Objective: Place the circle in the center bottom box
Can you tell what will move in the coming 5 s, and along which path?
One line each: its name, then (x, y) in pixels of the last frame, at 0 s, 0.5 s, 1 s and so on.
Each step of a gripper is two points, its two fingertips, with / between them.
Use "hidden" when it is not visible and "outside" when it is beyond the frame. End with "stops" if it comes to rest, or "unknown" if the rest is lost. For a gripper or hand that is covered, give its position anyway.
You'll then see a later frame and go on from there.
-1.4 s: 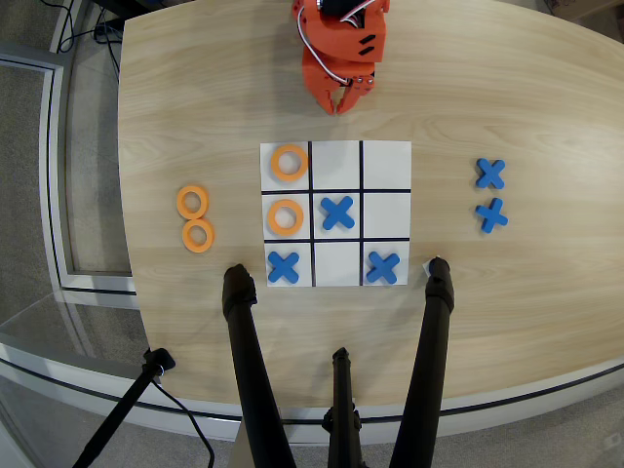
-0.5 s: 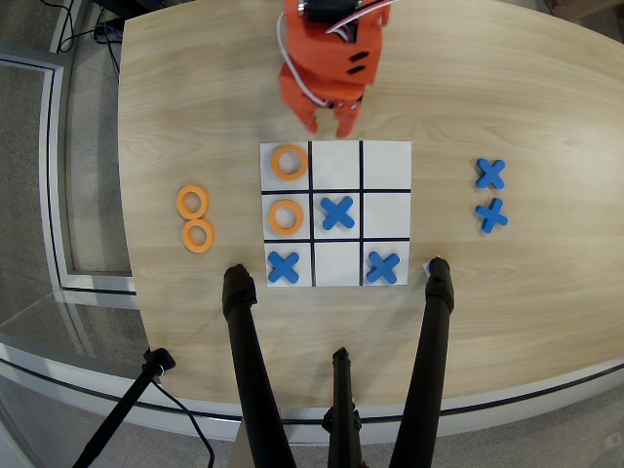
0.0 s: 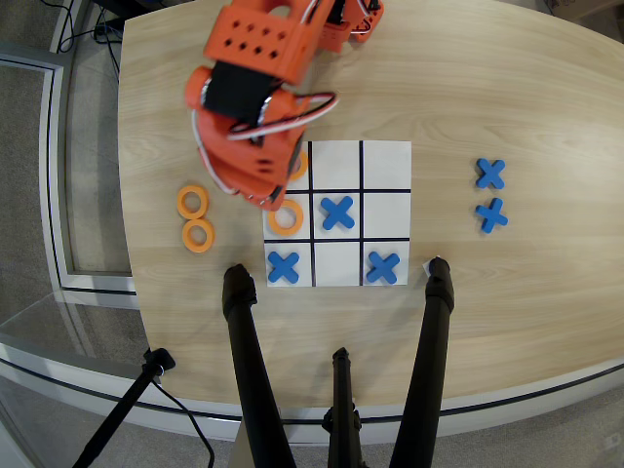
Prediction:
orange ring: (192, 202) hidden hidden hidden hidden hidden hidden (203, 173) (200, 167) hidden hidden
gripper: (257, 191)/(274, 202) (217, 209)/(232, 221) (204, 205)/(228, 222) (194, 203)/(217, 219) (195, 197)/(217, 213) (195, 199)/(217, 215) (200, 192)/(222, 208) (209, 169)/(232, 184) (211, 167)/(214, 169) (206, 171)/(209, 172) (298, 157)/(302, 158)

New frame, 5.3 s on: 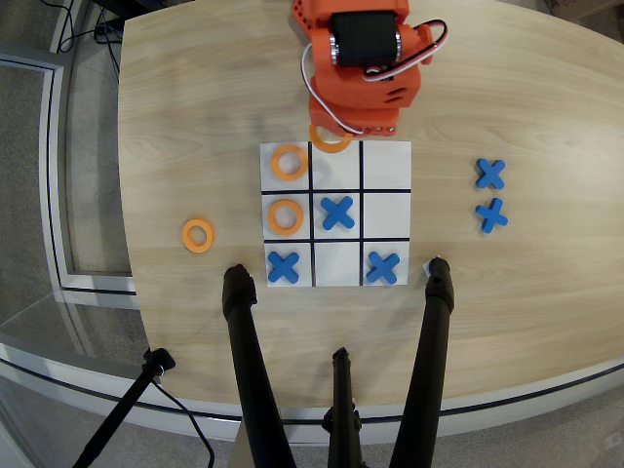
orange ring: (331, 132) (333, 143) (335, 154) (336, 162) (335, 165) (334, 166) hidden (335, 165) stops
gripper: (345, 133)/(349, 133) (360, 161)/(364, 161) (351, 160)/(354, 160) (351, 161)/(354, 162) (349, 163)/(352, 163) (345, 163)/(357, 165) (342, 180)/(364, 184) (342, 115)/(362, 116) (341, 114)/(341, 114) (265, 75)/(265, 75) (250, 21)/(250, 21)

